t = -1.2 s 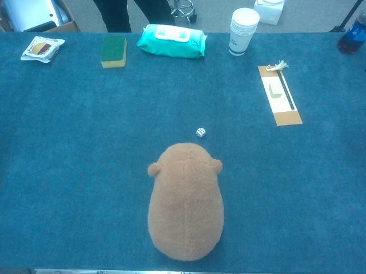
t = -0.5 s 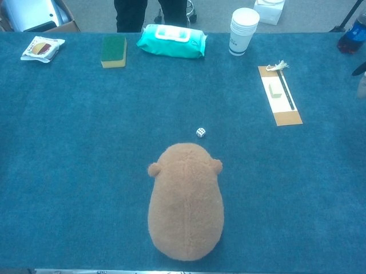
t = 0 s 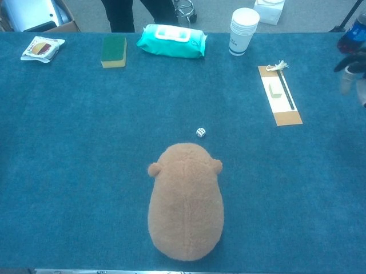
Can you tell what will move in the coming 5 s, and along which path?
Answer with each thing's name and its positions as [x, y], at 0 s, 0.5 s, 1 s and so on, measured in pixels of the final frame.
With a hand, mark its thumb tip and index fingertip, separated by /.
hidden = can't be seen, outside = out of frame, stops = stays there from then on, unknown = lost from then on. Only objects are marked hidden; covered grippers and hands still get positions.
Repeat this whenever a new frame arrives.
small white die: [201, 132] [201, 132] [201, 132] [201, 132] [201, 132] [201, 132] [201, 132] [201, 132] [202, 131] [206, 128] [208, 126]
silver robot hand: [365, 105]/[344, 92] [316, 92]/[287, 80] [270, 96]/[238, 83] [243, 108]/[215, 100] [234, 121]/[210, 115] [223, 134]/[201, 130] [222, 141]/[202, 137] [220, 142]/[201, 138] [219, 140]/[200, 136] [225, 136]/[205, 131] [234, 129]/[214, 123]

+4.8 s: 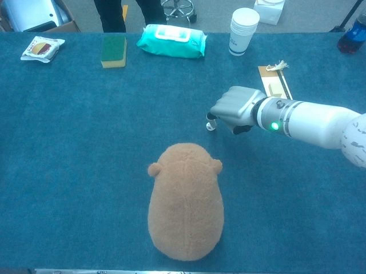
small white die: [210, 126] [207, 126] [207, 126] [207, 126] [207, 126] [206, 125] [202, 122] [200, 121] stops
silver robot hand: [234, 132]/[214, 127] [235, 127]/[215, 121] [237, 127]/[216, 121] [242, 132]/[221, 126] [235, 135]/[214, 128] [230, 133]/[210, 128] [226, 130]/[205, 123] [223, 126]/[201, 117] [241, 107]/[210, 85] [303, 79]/[264, 34] [358, 68]/[321, 14]

